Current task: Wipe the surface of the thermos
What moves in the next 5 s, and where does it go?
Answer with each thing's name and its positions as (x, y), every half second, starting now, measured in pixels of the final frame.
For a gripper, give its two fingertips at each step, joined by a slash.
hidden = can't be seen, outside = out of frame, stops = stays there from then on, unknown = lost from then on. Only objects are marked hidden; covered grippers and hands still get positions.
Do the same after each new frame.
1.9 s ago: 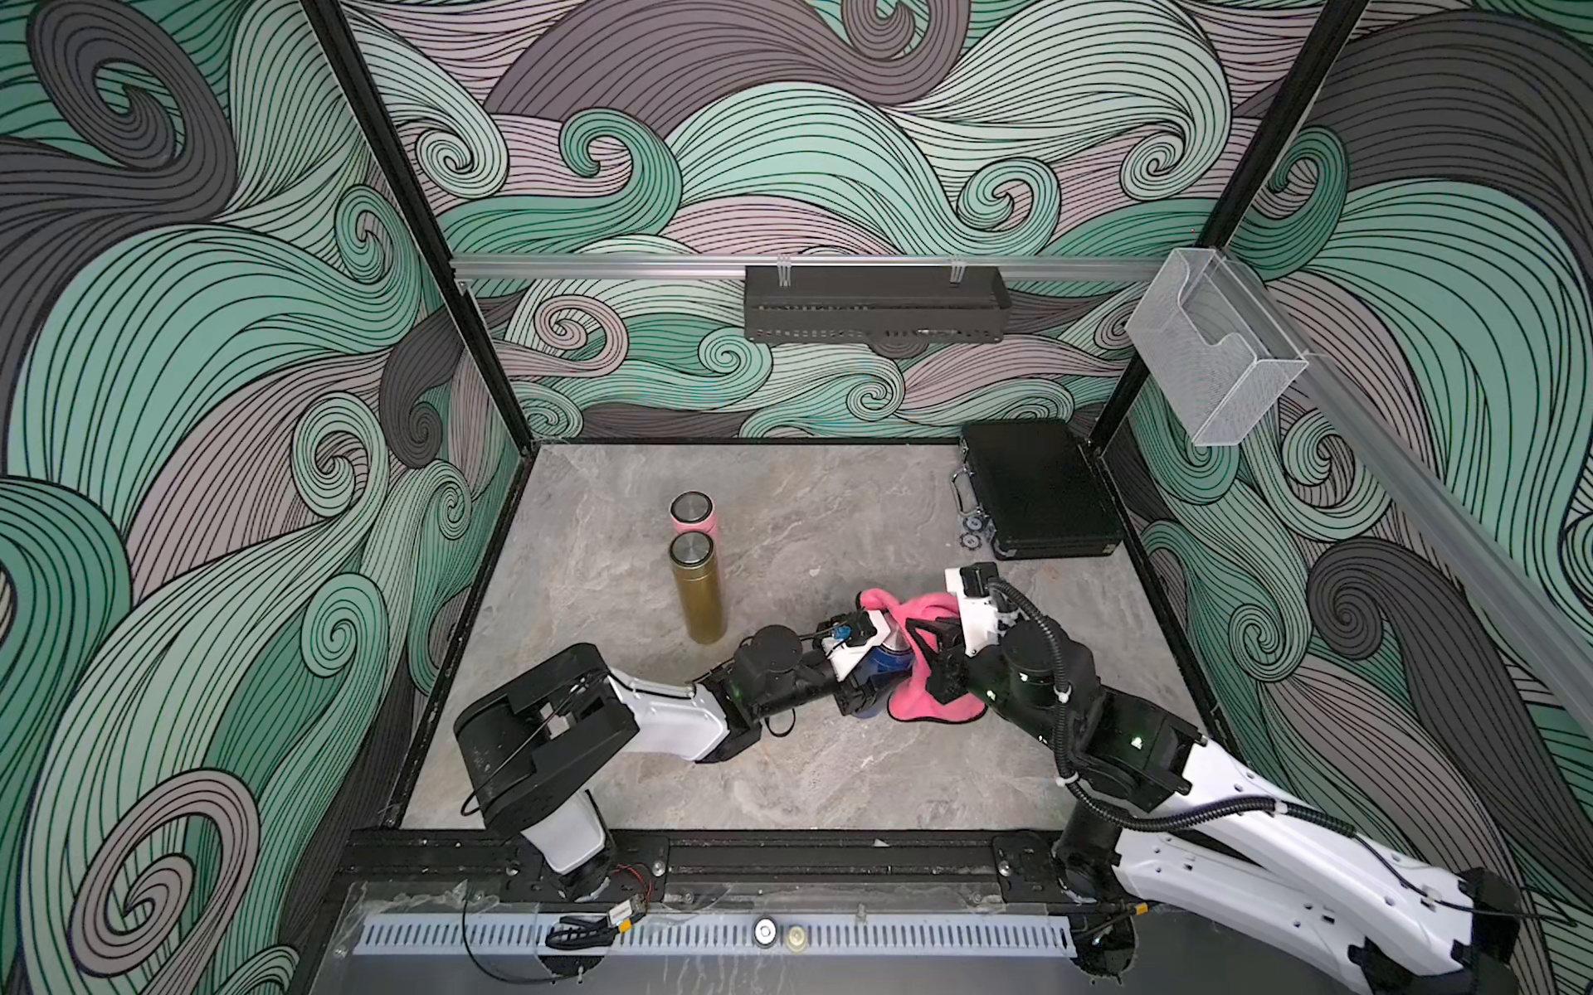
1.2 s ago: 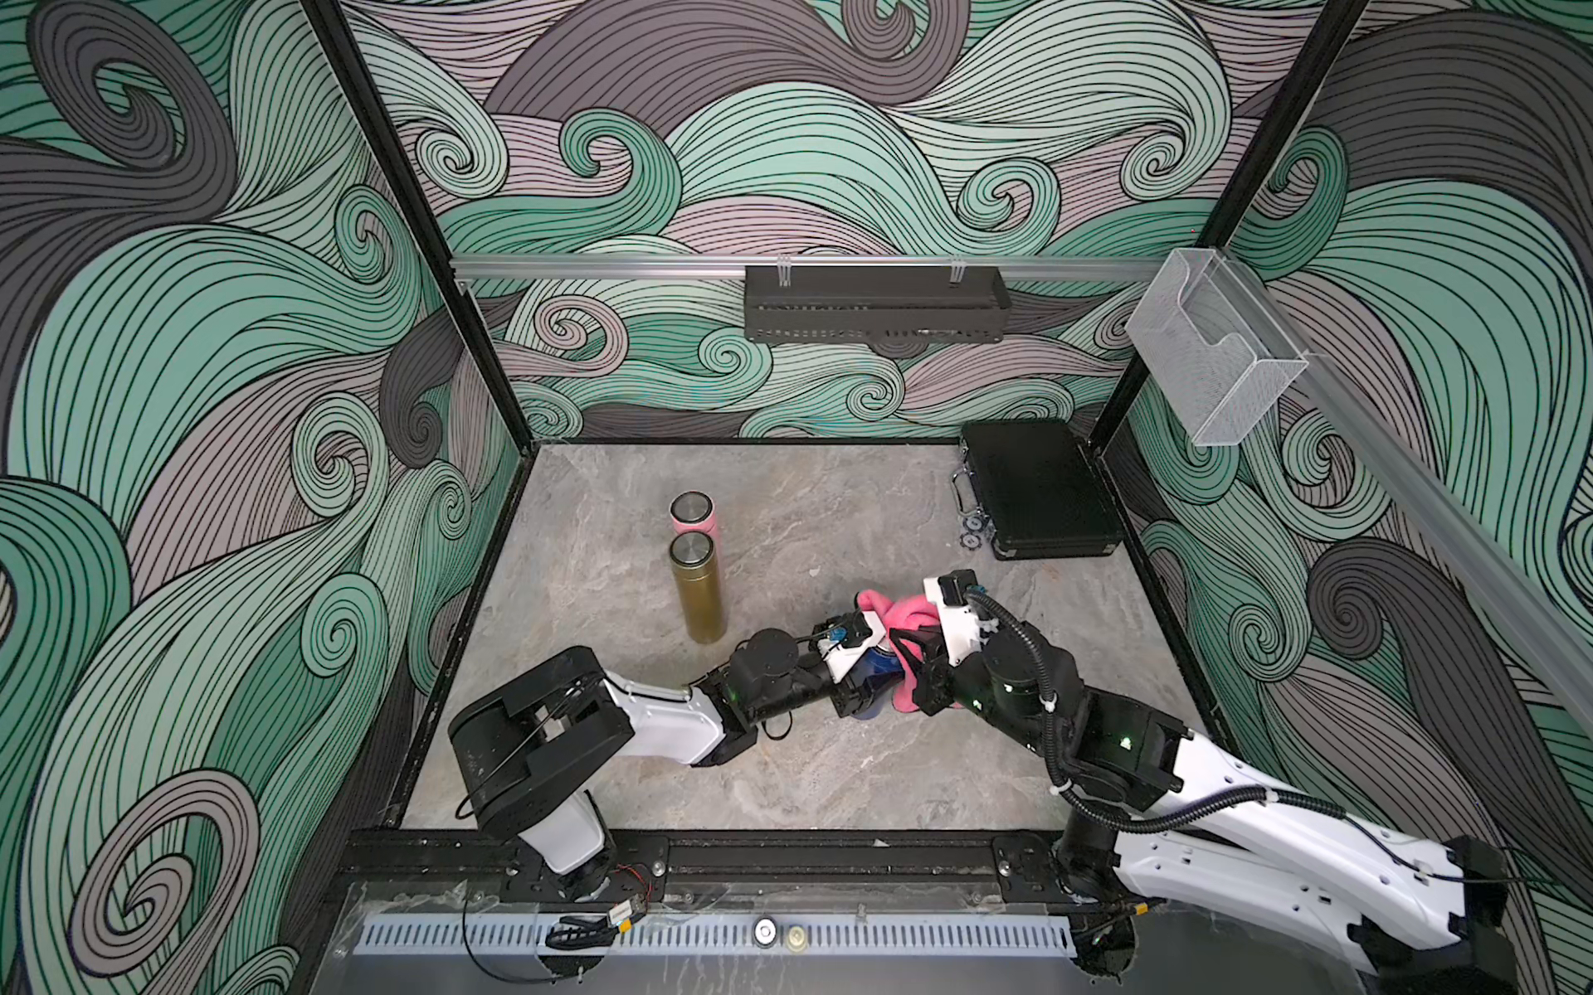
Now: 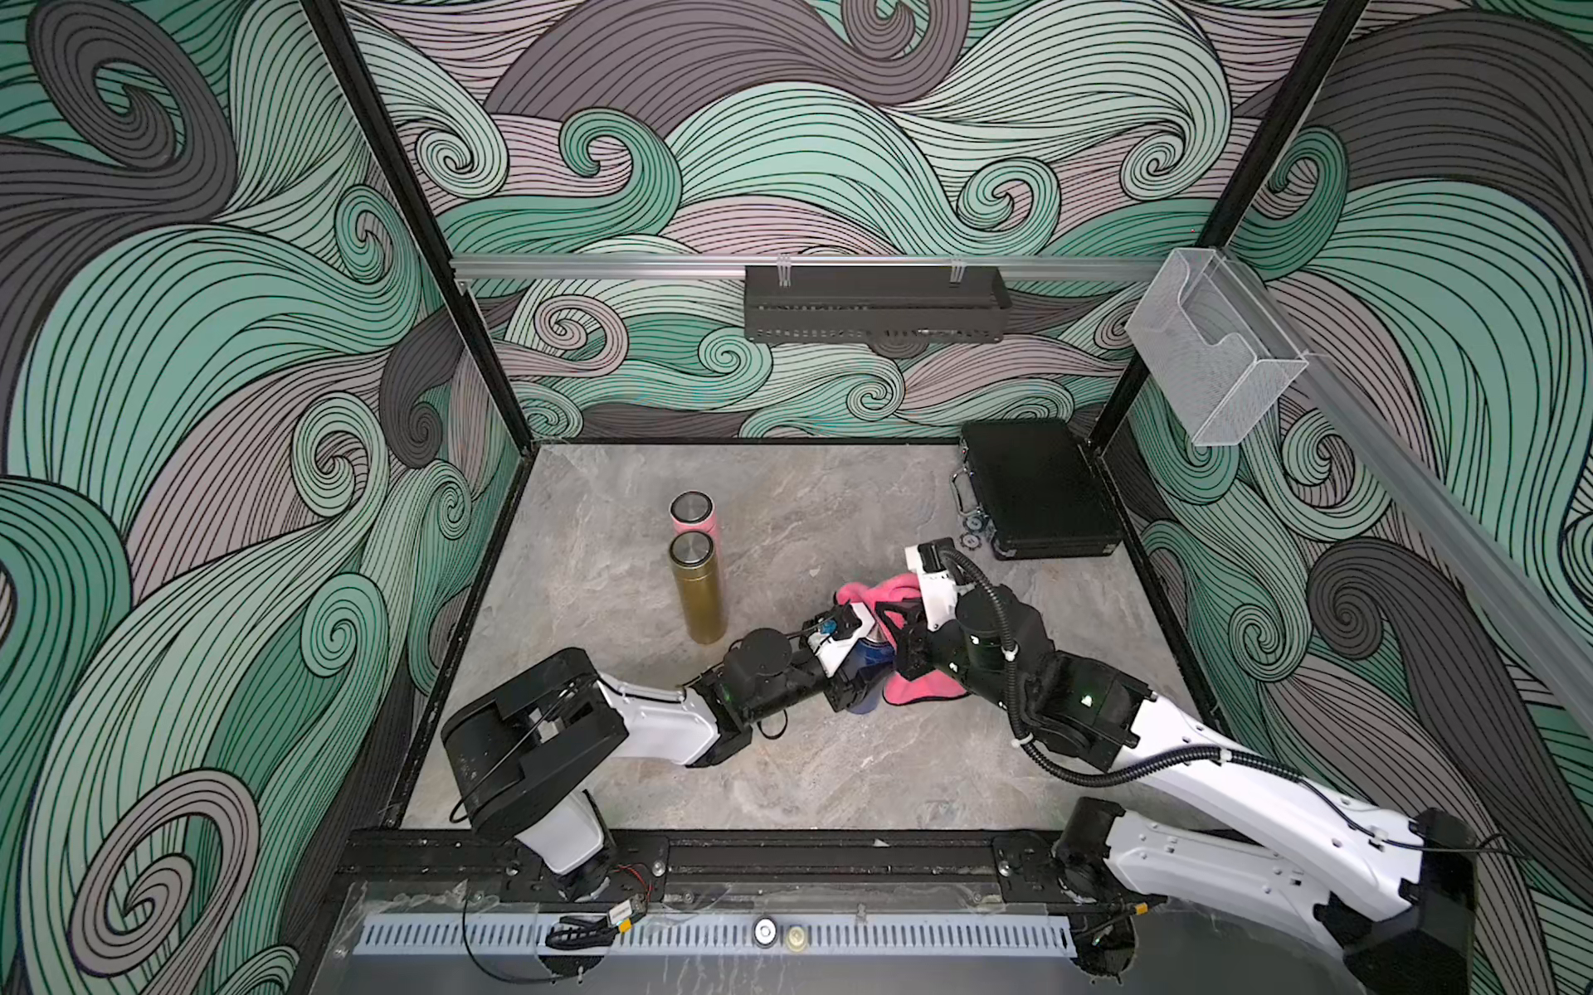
blue thermos: (866, 662) (864, 662) (862, 658) (863, 656) (867, 662) (864, 663) (862, 664) (861, 664) (860, 656) (859, 626) (864, 560)
pink cloth: (906, 639) (896, 637) (911, 670) (929, 689) (929, 661) (905, 655) (897, 653) (898, 655) (927, 663) (953, 673) (916, 667)
robot's left gripper: (875, 623)/(899, 661) (873, 624)/(897, 662) (873, 624)/(897, 662) (869, 619)/(894, 657) (872, 623)/(896, 661) (873, 624)/(896, 663) (876, 627)/(898, 666) (876, 627)/(898, 666) (871, 623)/(894, 661) (855, 585)/(886, 622) (858, 506)/(894, 541)
robot's right gripper: (881, 607)/(883, 606) (868, 624)/(870, 623) (903, 633)/(905, 632) (909, 639)/(911, 639) (882, 627)/(884, 626) (863, 632)/(865, 631) (855, 646)/(856, 645) (869, 641)/(871, 639) (890, 596)/(892, 596) (953, 628)/(955, 628) (916, 620)/(917, 619)

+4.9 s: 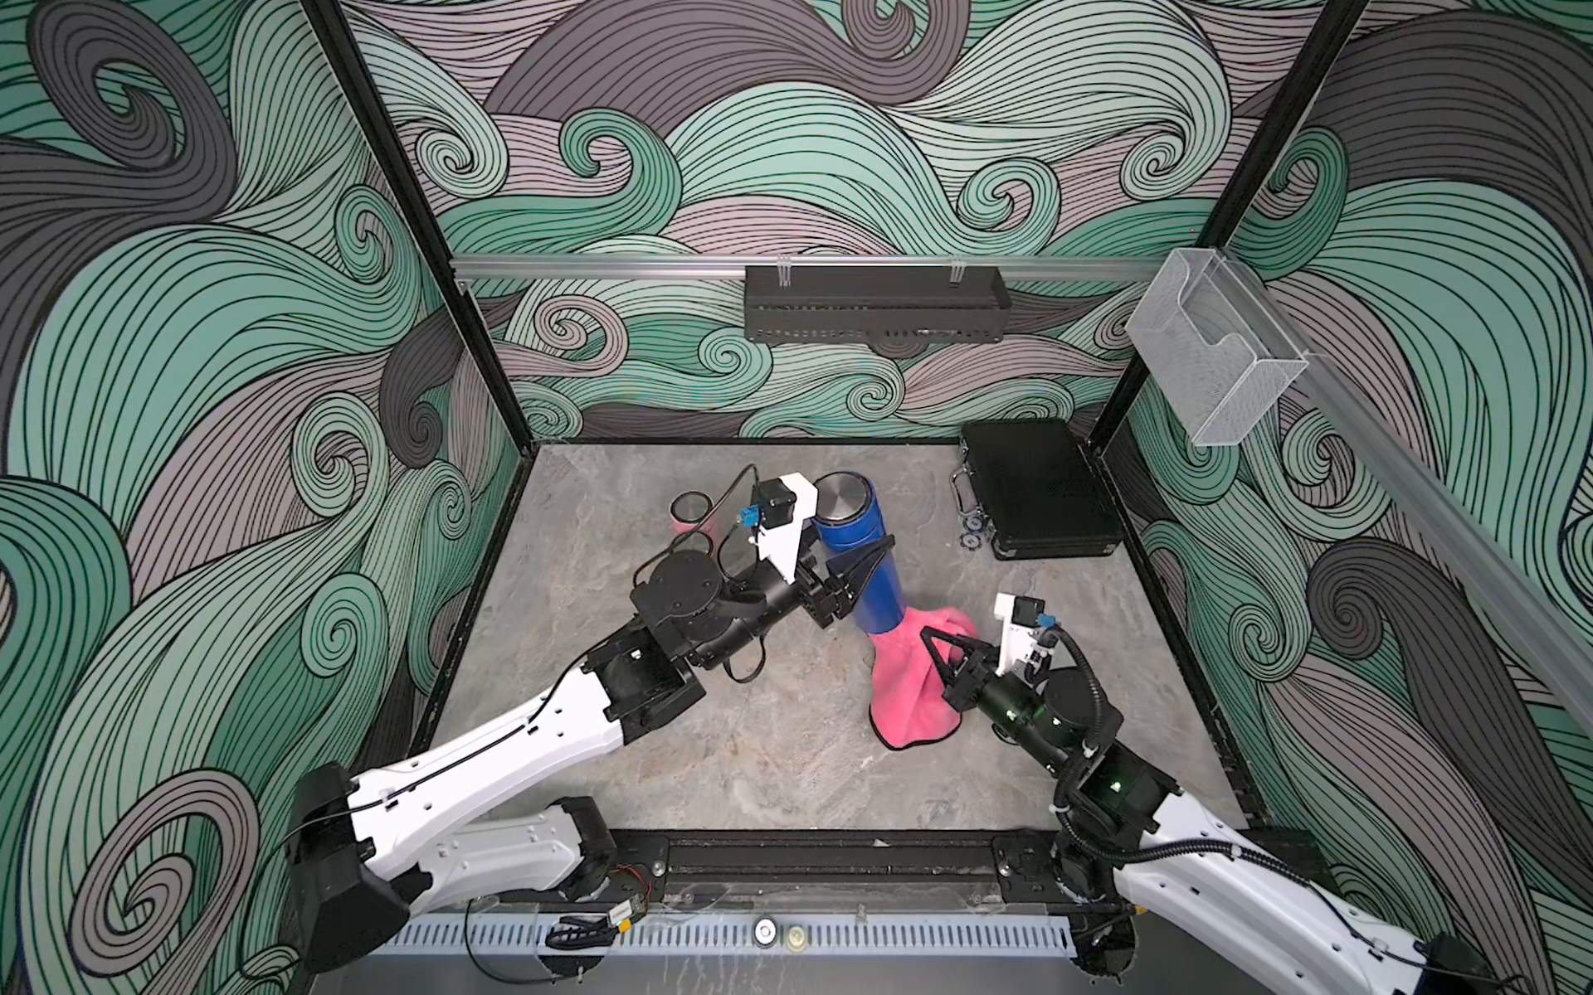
blue thermos: (861, 555) (874, 582) (862, 561) (859, 538) stops
pink cloth: (921, 677) (899, 629) (874, 645) (838, 664) (841, 672) (871, 649) (877, 651) (881, 649) (884, 647) (876, 652) (867, 652)
robot's left gripper: (853, 504)/(890, 539) (872, 518)/(905, 555) (861, 496)/(898, 531) (853, 474)/(894, 508) stops
robot's right gripper: (924, 630)/(925, 630) (898, 598)/(898, 597) (887, 598)/(888, 598) (870, 615)/(871, 614) (845, 638)/(846, 636) (879, 608)/(881, 607) (865, 610)/(867, 609) (908, 596)/(910, 595) (880, 610)/(881, 608) (904, 597)/(906, 596) (882, 607)/(883, 606)

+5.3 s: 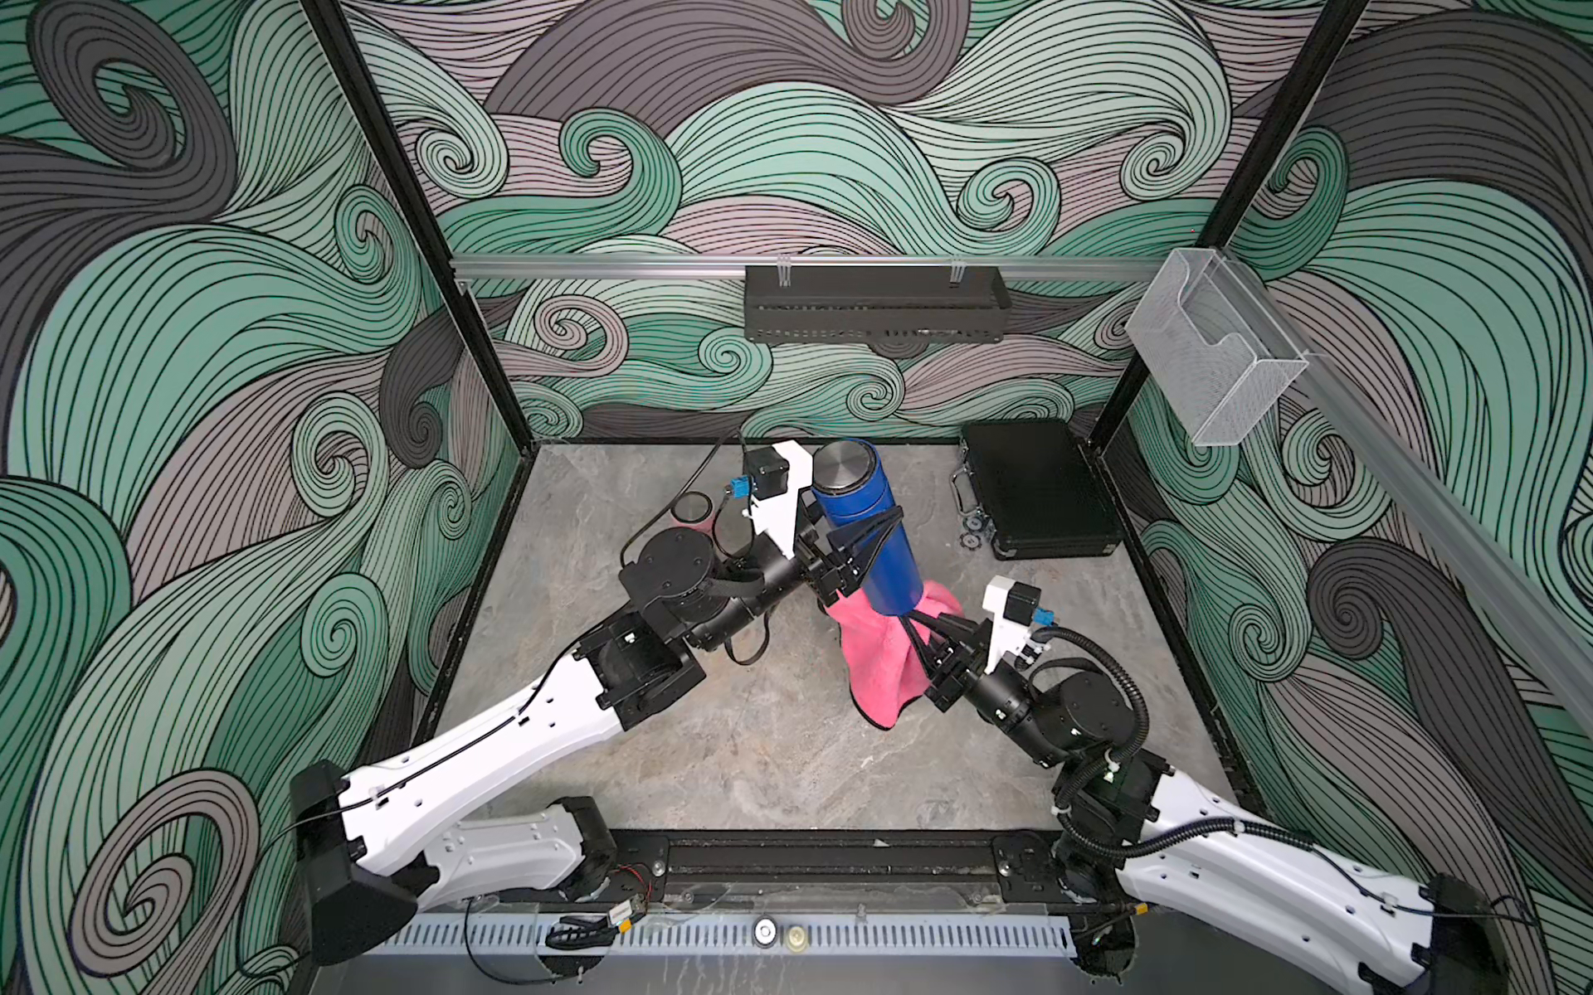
blue thermos: (871, 530) (866, 527) (865, 530) (865, 534) (867, 532) (855, 538) (825, 551) (830, 527) (827, 507) stops
gold thermos: hidden hidden hidden hidden hidden hidden (699, 590) (699, 590) (698, 590) (637, 609) (601, 623)
pink cloth: (889, 652) (878, 635) (885, 634) (882, 642) (884, 648) (897, 635) (975, 599) (1009, 614) stops
robot's left gripper: (856, 474)/(896, 507) (856, 475)/(896, 509) (854, 478)/(893, 511) (851, 475)/(891, 508) (858, 489)/(897, 522) (857, 486)/(896, 517) (809, 502)/(847, 520) (820, 494)/(857, 509) (824, 468)/(858, 481) (802, 470)/(834, 483) (810, 469)/(841, 484)
robot's right gripper: (902, 607)/(903, 606) (855, 614)/(856, 613) (899, 590)/(901, 589) (876, 605)/(877, 604) (871, 614)/(872, 613) (896, 584)/(897, 583) (981, 561)/(982, 561) (1029, 573)/(1031, 573) (1025, 589)/(1028, 589) stops

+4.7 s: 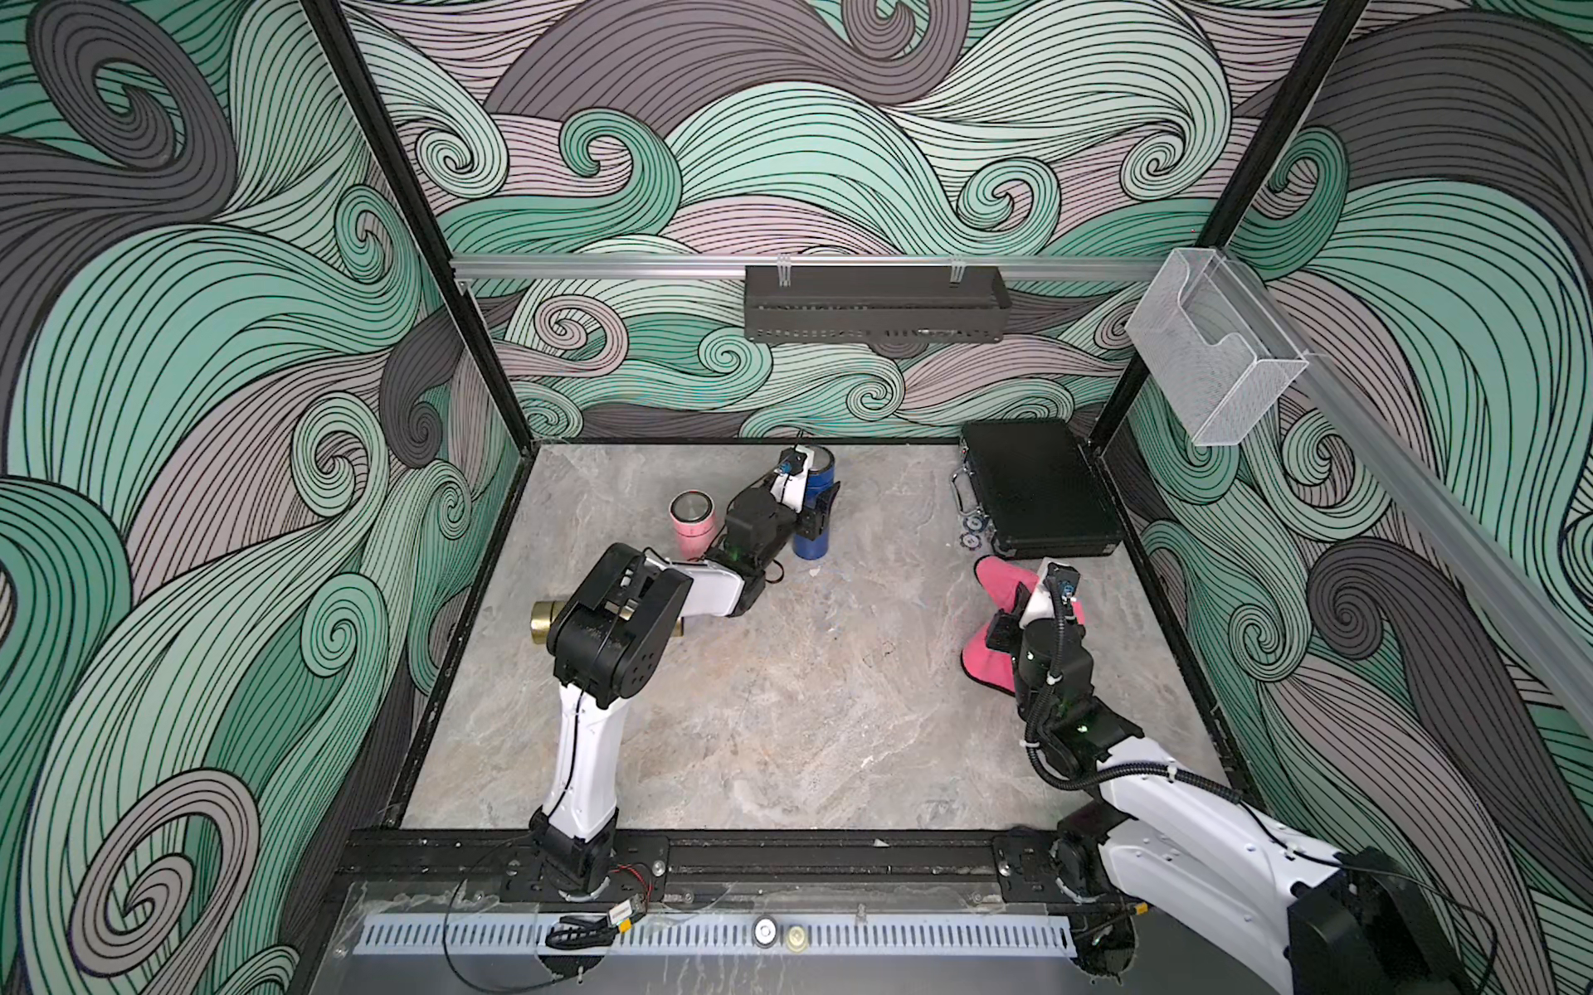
pink cloth: (1011, 627) (1011, 627) (1011, 627) (981, 626) (900, 628) (930, 644) (937, 654) (943, 662) (943, 662) (941, 660) (927, 656)
robot's left gripper: (804, 469)/(836, 484) (810, 469)/(841, 484) (804, 459)/(852, 483) (798, 411)/(853, 434) (626, 482)/(672, 451) (565, 597)/(591, 557) (547, 657)/(556, 619) (533, 644)/(536, 611) (552, 661)/(559, 617) (551, 655)/(558, 621) (540, 571)/(571, 535)
robot's right gripper: (1022, 585)/(1025, 586) (1022, 585)/(1024, 585) (1021, 585)/(1024, 585) (982, 578)/(985, 578) (912, 585)/(914, 585) (936, 600)/(938, 600) (952, 609)/(954, 609) (950, 617)/(952, 617) (949, 618)/(951, 618) (949, 617)/(951, 616) (934, 611)/(936, 611)

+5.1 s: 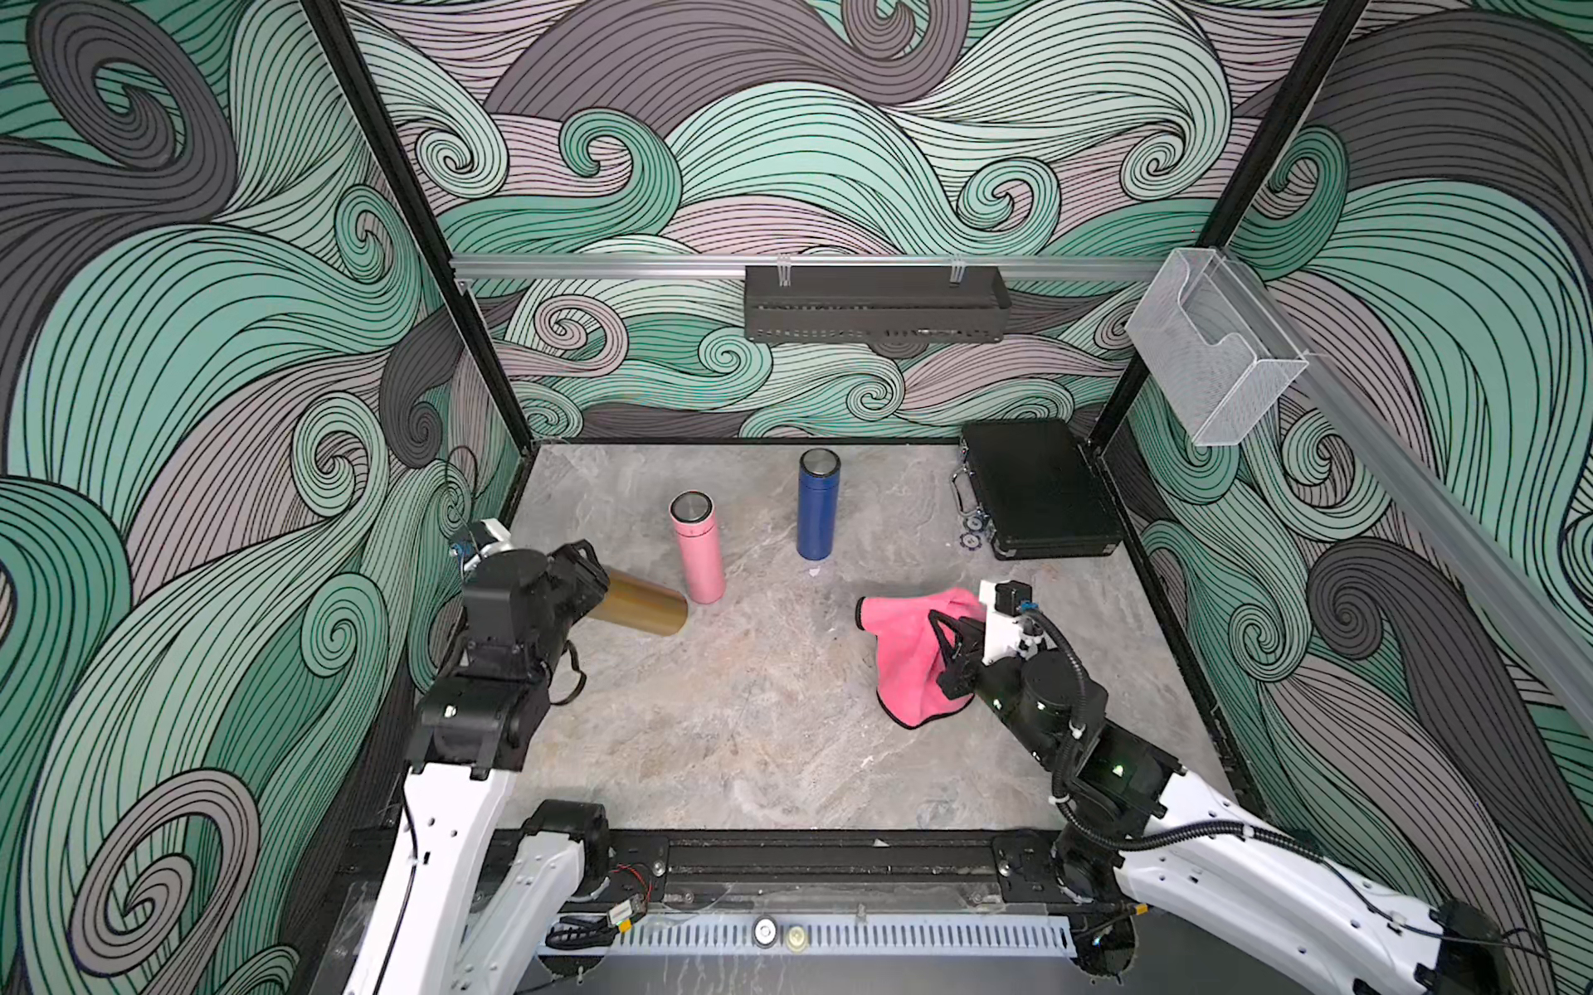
gold thermos: (622, 599) (702, 647) (849, 659) (843, 645) (844, 644) (848, 647) (849, 648) (844, 638) (834, 621) (825, 606) (823, 595)
pink cloth: (921, 654) (913, 654) (896, 672) (896, 665) (896, 659) (899, 652) (897, 673) (889, 689) (881, 671) (878, 638) (888, 644)
robot's left gripper: (553, 577)/(589, 546) (659, 592)/(700, 590) (849, 617)/(884, 652) (858, 583)/(895, 616) (852, 589)/(884, 625) (855, 590)/(887, 628) (862, 590)/(892, 631) (842, 569)/(878, 601) (822, 557)/(867, 577) (798, 541)/(847, 551) (791, 534)/(841, 537)
robot's right gripper: (932, 612)/(934, 612) (934, 612)/(935, 612) (883, 623)/(884, 622) (898, 609)/(899, 609) (878, 609)/(879, 608) (876, 630)/(877, 630) (873, 631)/(874, 631) (879, 609)/(879, 608) (863, 616)/(864, 616) (861, 635)/(863, 634) (887, 605)/(888, 604)

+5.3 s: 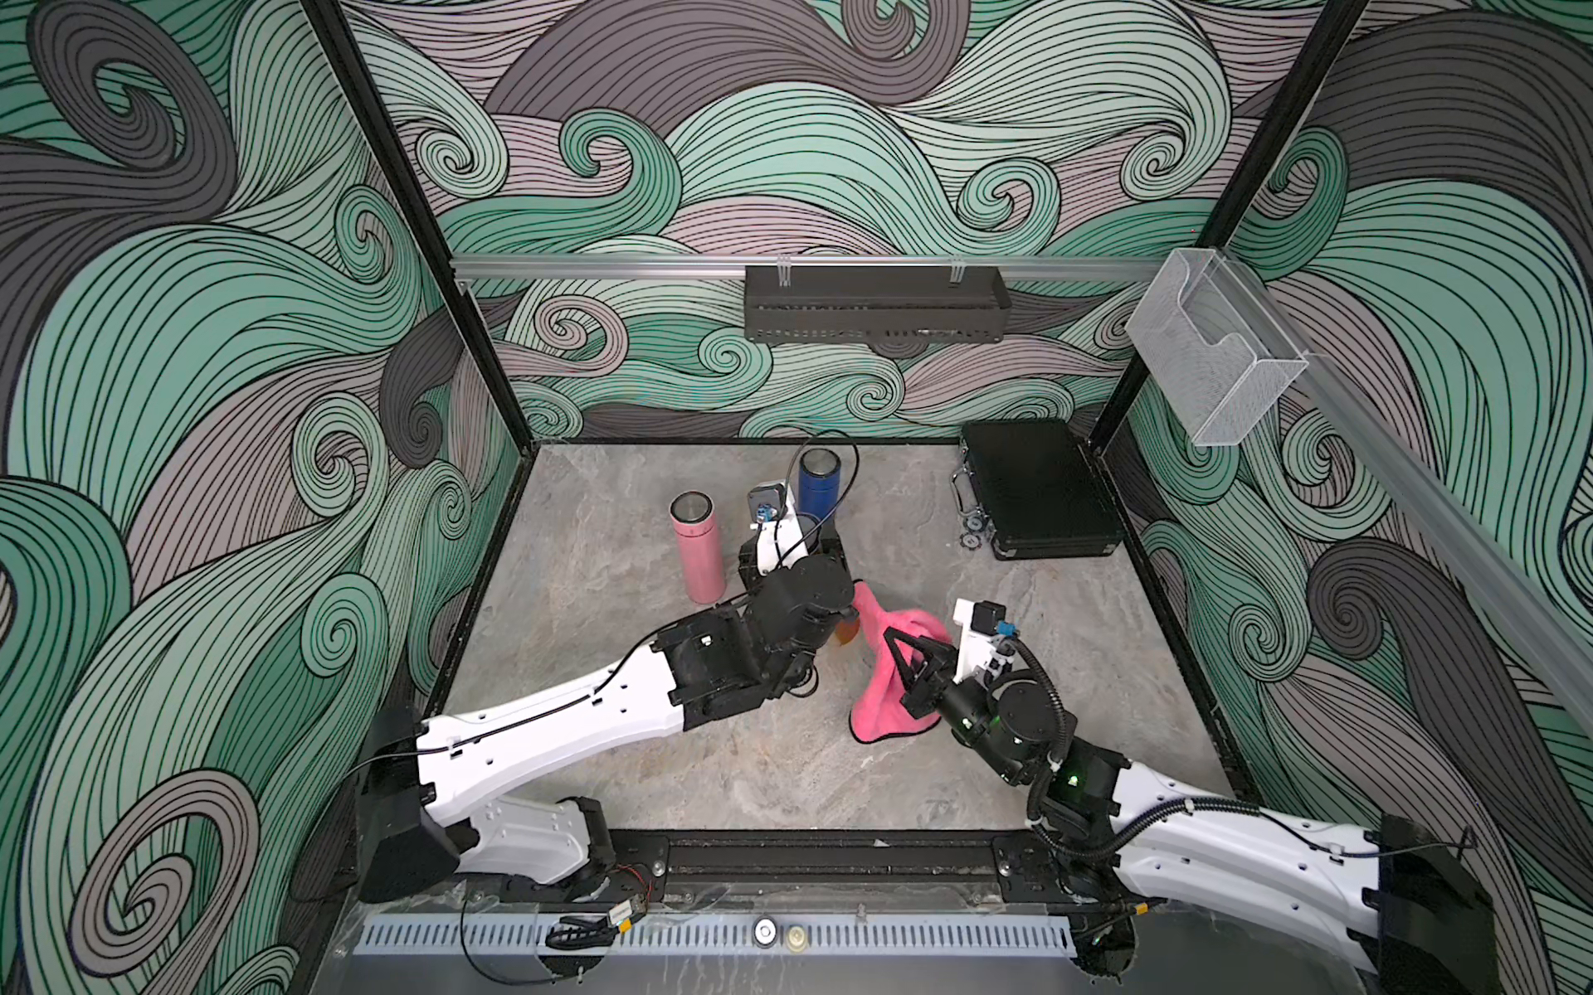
gold thermos: (821, 592) hidden hidden hidden hidden hidden hidden hidden (849, 636) (859, 666) (861, 689)
pink cloth: (899, 667) (884, 609) (866, 637) (839, 632) (799, 647) (824, 662) (824, 672) (858, 674) (899, 655) (908, 672) (904, 687)
robot's left gripper: (778, 527)/(828, 520) (777, 542)/(825, 532) (775, 548)/(822, 536) (751, 559)/(795, 540) (742, 555)/(783, 531) (760, 544)/(807, 529) (801, 537)/(851, 540) (810, 536)/(859, 550) (864, 590)/(900, 626) (864, 604)/(887, 646) (892, 645)/(893, 699)
robot's right gripper: (888, 631)/(889, 630) (879, 574)/(880, 573) (845, 595)/(846, 595) (820, 608)/(822, 608) (783, 609)/(784, 608) (808, 623)/(809, 623) (816, 618)/(818, 617) (860, 624)/(861, 623) (875, 614)/(877, 614) (900, 611)/(901, 611) (869, 636)/(870, 636)

